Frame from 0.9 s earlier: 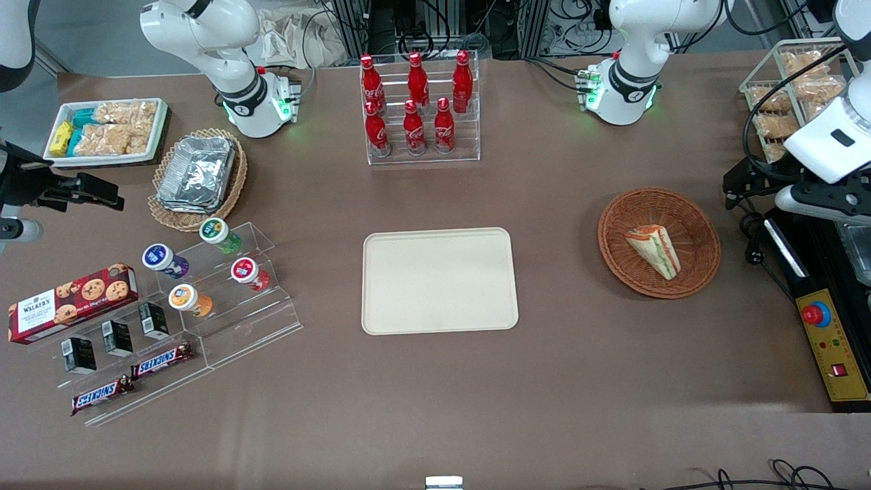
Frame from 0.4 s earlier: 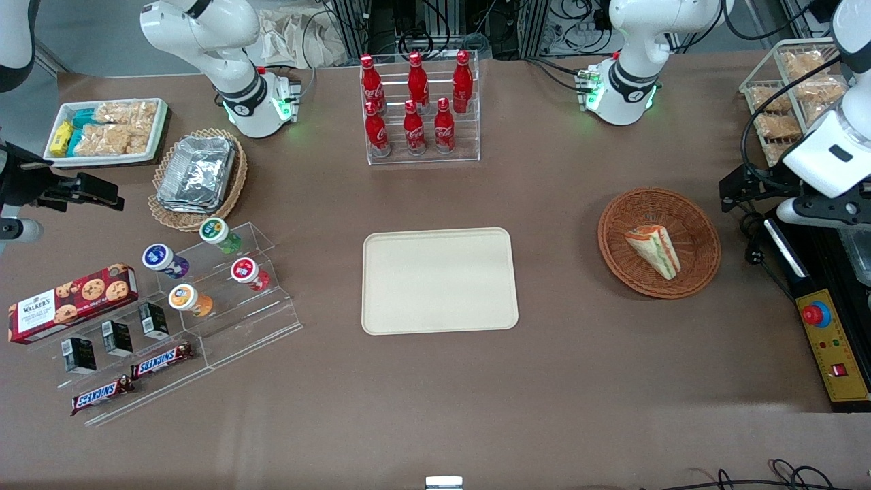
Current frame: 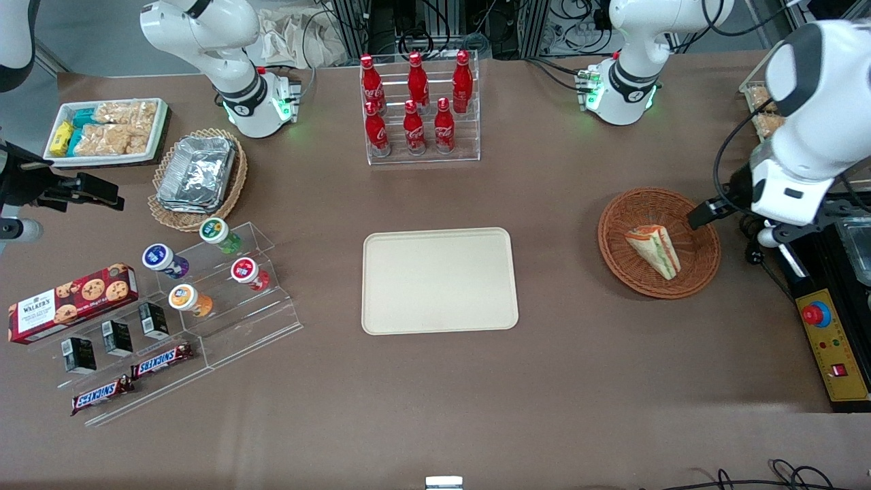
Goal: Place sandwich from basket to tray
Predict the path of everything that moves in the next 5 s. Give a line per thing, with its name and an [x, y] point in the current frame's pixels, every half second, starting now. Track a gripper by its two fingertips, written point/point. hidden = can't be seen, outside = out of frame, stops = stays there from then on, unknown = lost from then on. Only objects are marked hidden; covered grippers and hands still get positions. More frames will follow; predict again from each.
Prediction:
wrapped triangular sandwich: [655, 250] [655, 250] [655, 250] [655, 250] [666, 245] [694, 231] [695, 224] [603, 242] [512, 262] [500, 288] [497, 291]
gripper: [694, 227]/[735, 209] [664, 232]/[694, 209] [645, 244]/[670, 222] [641, 255]/[664, 234] [647, 254]/[657, 245] [672, 246]/[679, 241] [707, 204]/[718, 201] [615, 197]/[626, 197] [506, 241]/[516, 241] [491, 275]/[500, 275] [489, 283]/[497, 282]

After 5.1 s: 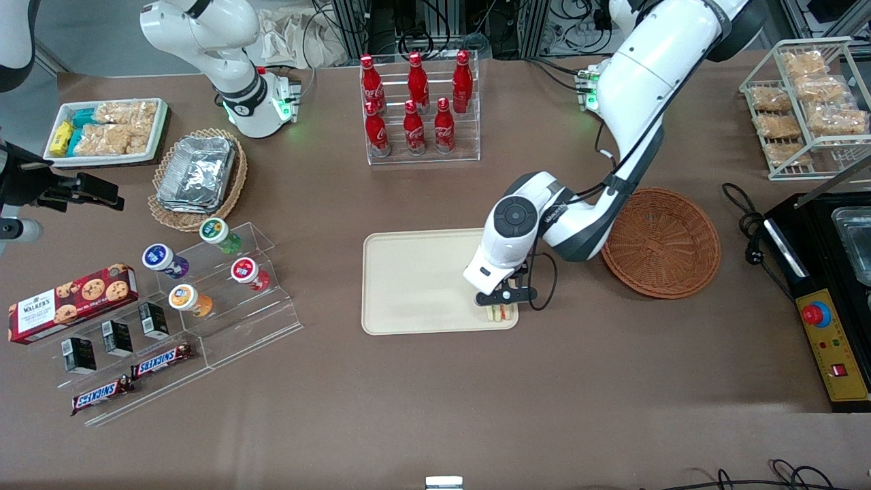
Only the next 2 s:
gripper: [488, 282]/[496, 281] [481, 281]/[501, 279] [479, 291]/[517, 286] [563, 283]/[610, 272] [694, 245]/[748, 249]

